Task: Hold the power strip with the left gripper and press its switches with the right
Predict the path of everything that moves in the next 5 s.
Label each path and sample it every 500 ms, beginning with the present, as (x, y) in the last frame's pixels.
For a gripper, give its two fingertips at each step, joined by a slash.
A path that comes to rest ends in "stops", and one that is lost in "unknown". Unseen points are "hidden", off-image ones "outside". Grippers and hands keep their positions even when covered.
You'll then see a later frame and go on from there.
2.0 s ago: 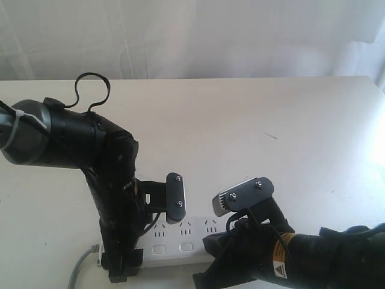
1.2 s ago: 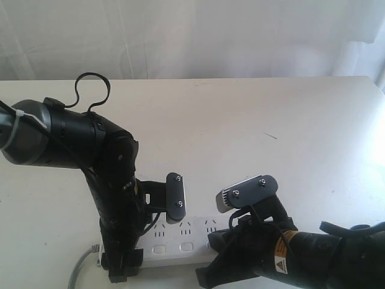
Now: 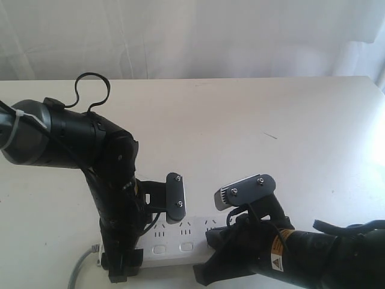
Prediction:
robot's right gripper: (209, 241)/(209, 241) (207, 248)/(207, 248) (207, 230)/(207, 230) (233, 234)/(233, 234) (234, 238)/(234, 238) (234, 238)/(234, 238) (235, 236)/(235, 236) (236, 235)/(236, 235) (234, 235)/(234, 235) (234, 239)/(234, 239) (235, 246)/(235, 246)

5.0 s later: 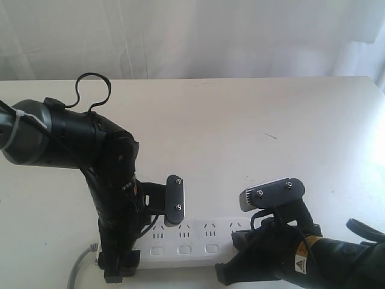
white power strip: (178, 243) (178, 243) (175, 243) (165, 241) stops
robot's left gripper: (160, 190)/(162, 236) (160, 190)/(161, 236) (160, 190)/(161, 236) (149, 176)/(152, 231) (164, 115)/(171, 184) (157, 105)/(171, 223) (117, 83)/(119, 88) outside outside outside outside
robot's right gripper: (235, 246)/(235, 246) (238, 250)/(238, 250) (236, 250)/(236, 250) (219, 183)/(219, 183) (240, 160)/(240, 160) (299, 142)/(299, 142) (326, 113)/(326, 113) (339, 100)/(339, 100) (339, 100)/(339, 100) outside outside

